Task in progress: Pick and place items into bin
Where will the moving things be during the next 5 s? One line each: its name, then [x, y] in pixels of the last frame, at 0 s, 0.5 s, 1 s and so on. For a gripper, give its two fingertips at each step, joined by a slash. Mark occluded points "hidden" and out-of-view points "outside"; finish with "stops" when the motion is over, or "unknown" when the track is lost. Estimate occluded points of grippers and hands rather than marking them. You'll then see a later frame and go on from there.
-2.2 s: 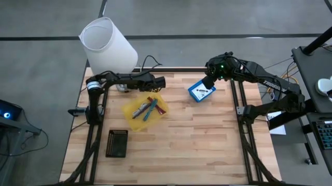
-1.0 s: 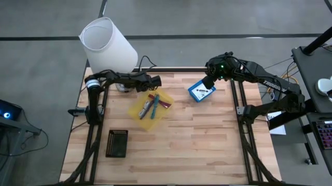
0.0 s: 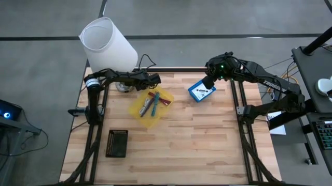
robot's left gripper: [137, 81]/[143, 82] [137, 82]/[143, 83] [138, 82]/[141, 82] [139, 82]/[142, 83] [142, 81]/[145, 82] [149, 82]/[152, 84] [153, 99]/[155, 102] [135, 130]/[137, 133] [120, 134]/[122, 137] [122, 136]/[123, 139] [121, 134]/[123, 140]

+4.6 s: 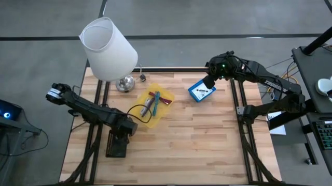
robot's left gripper: [121, 135]/[123, 139] [122, 134]/[125, 140] [142, 108]/[146, 114] [147, 95]/[151, 99] [150, 90]/[154, 93] [164, 74]/[173, 78] [164, 71]/[173, 72] [159, 78]/[167, 77] [149, 81]/[155, 80] [145, 77]/[151, 75] [142, 76]/[151, 73]

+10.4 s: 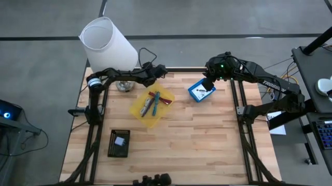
robot's left gripper: [152, 70]/[156, 69] [164, 64]/[168, 64] [176, 72]/[179, 75] [161, 95]/[163, 99] [133, 122]/[134, 127] [124, 143]/[124, 148] [121, 147]/[121, 153] [122, 142]/[123, 149] [149, 122]/[150, 124] [170, 88]/[170, 88] [145, 98]/[145, 98]
robot's right gripper: [203, 73]/[204, 72] [203, 73]/[204, 72] [203, 73]/[204, 72] [203, 72]/[204, 70] [203, 72]/[204, 70] [203, 72]/[204, 70] [203, 72]/[204, 70] [203, 72]/[204, 71] [203, 72]/[204, 71] [203, 75]/[205, 73] [202, 80]/[204, 79]

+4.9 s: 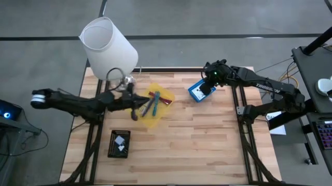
robot's left gripper: [150, 97]/[150, 97] [133, 102]/[133, 102] [129, 102]/[129, 102] [130, 102]/[130, 102] [130, 103]/[130, 103] [131, 105]/[131, 105] stops
robot's right gripper: [203, 80]/[205, 79] [192, 80]/[193, 79] [182, 91]/[182, 89] [206, 106]/[205, 105] [213, 106]/[213, 106] [210, 108]/[210, 108] stops

